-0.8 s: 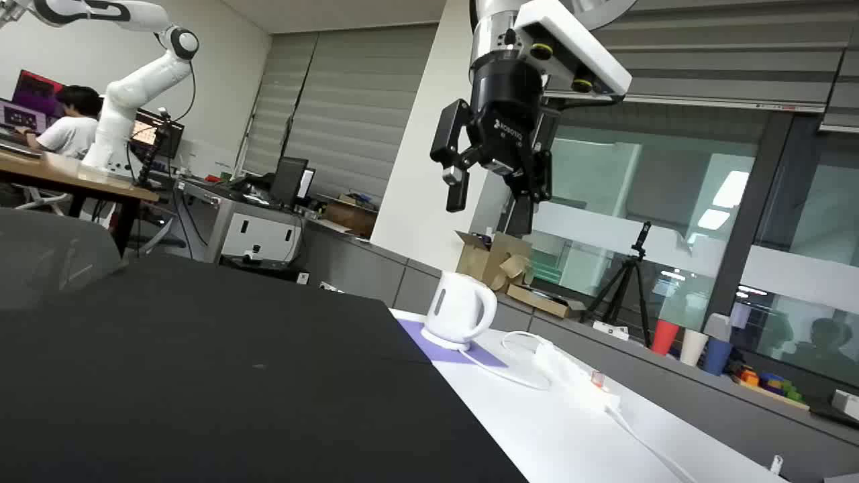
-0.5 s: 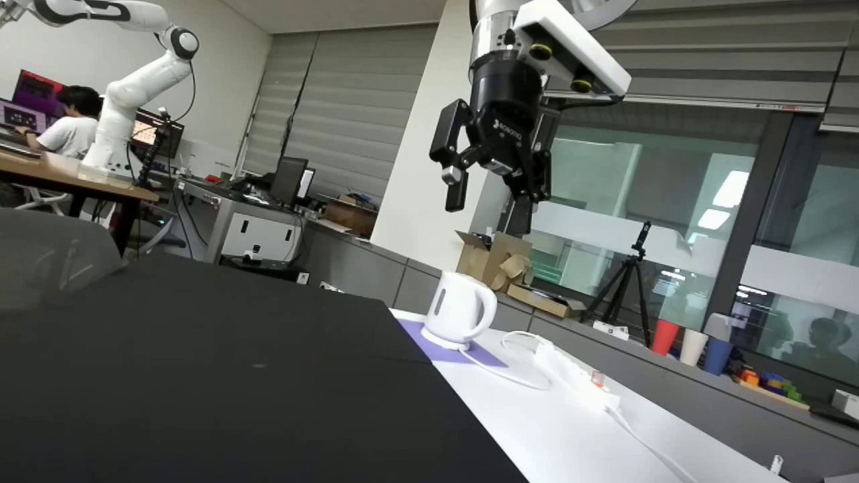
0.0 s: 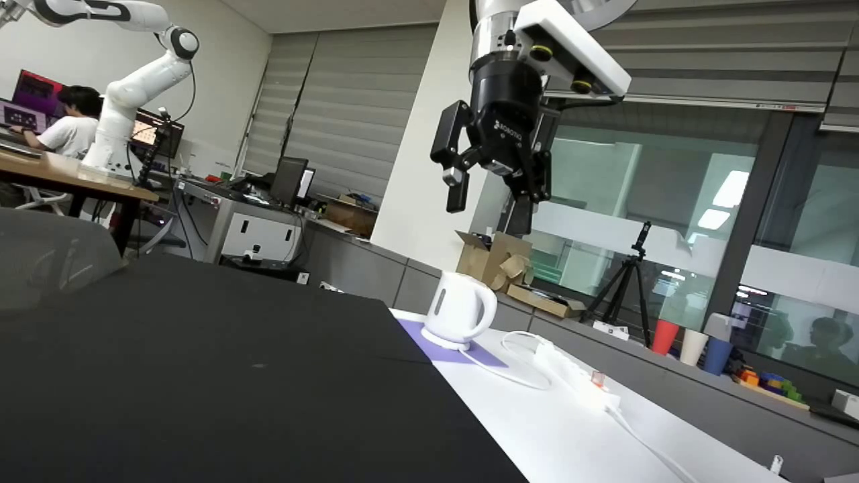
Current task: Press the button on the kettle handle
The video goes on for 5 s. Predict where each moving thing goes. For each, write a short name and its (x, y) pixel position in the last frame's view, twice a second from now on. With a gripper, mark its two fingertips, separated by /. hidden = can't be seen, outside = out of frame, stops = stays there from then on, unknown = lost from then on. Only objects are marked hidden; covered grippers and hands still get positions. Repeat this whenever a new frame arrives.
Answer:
gripper: (517, 235)/(458, 214) (528, 228)/(485, 224) (528, 233)/(508, 232) (519, 235)/(512, 235) (519, 235)/(512, 234) (516, 245)/(516, 245) (511, 263)/(511, 263) (490, 276)/(490, 276) (496, 279)/(496, 279) (507, 274)/(507, 274) (506, 275)/(506, 275)

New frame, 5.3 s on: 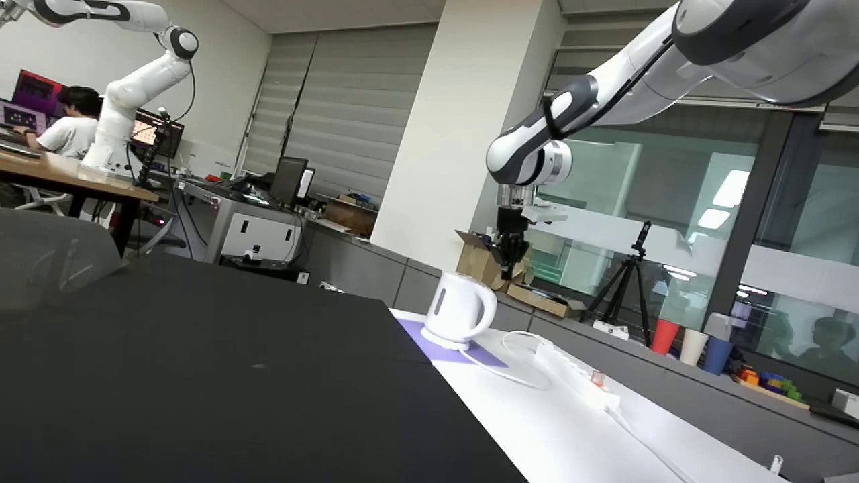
gripper: (506, 280)/(506, 280) (506, 289)/(506, 290) (501, 292)/(501, 292) (499, 297)/(499, 297) (499, 301)/(499, 301) (500, 298)/(500, 298) (502, 292)/(502, 292) (500, 292)/(500, 292) (499, 295)/(499, 295) (499, 296)/(499, 296) (498, 277)/(498, 277)

